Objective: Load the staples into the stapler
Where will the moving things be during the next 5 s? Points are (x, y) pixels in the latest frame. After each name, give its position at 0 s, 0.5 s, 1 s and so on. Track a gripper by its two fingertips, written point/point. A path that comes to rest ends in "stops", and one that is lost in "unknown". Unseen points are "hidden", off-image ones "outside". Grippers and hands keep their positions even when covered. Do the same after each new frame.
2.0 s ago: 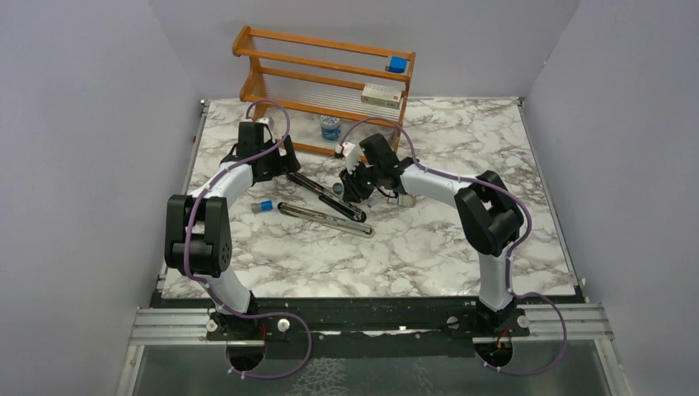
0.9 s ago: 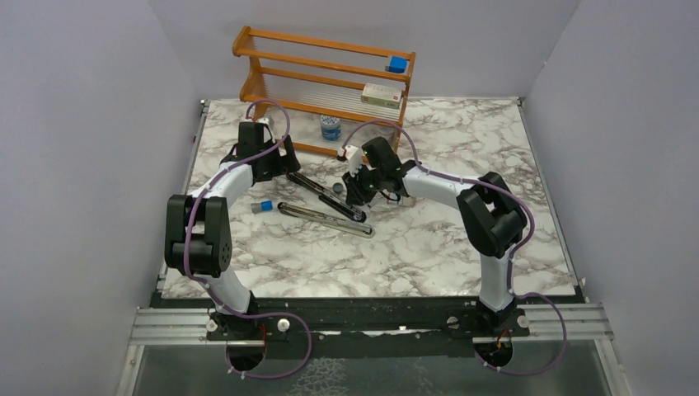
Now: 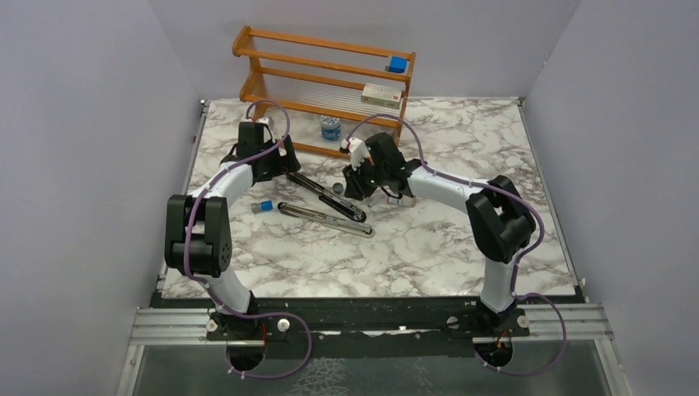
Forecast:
robot's right gripper: (345, 195)/(350, 190) (338, 195)/(343, 190) (337, 196)/(342, 191) (340, 200)/(345, 195) (343, 202)/(348, 196) (355, 196)/(362, 193) (350, 201)/(358, 199) (351, 203)/(358, 202) (352, 205)/(355, 204) (353, 202)/(355, 201) (353, 186)/(355, 185)

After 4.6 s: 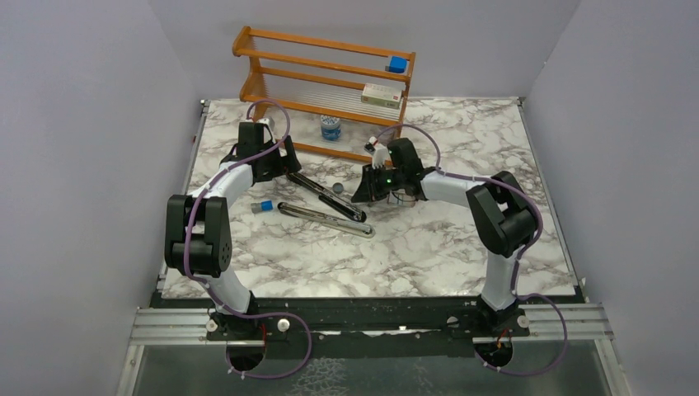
robot's left gripper: (275, 173)/(300, 166) (275, 169)/(300, 162) (319, 167)/(340, 169) (328, 177)/(347, 182) (327, 188)/(346, 196) (326, 197)/(345, 206) (314, 196)/(339, 205) (259, 157)/(287, 152) (260, 173)/(287, 167) (262, 177)/(288, 172) (262, 178)/(288, 173)
robot's right gripper: (353, 200)/(355, 199) (354, 184)/(356, 183) (371, 186)/(374, 185) (376, 186)/(378, 185) (376, 188)/(379, 186) (380, 190)/(382, 189) (379, 192)/(382, 190) (352, 203)/(354, 200) (338, 206)/(340, 204) (338, 210)/(340, 207) (335, 213)/(337, 211)

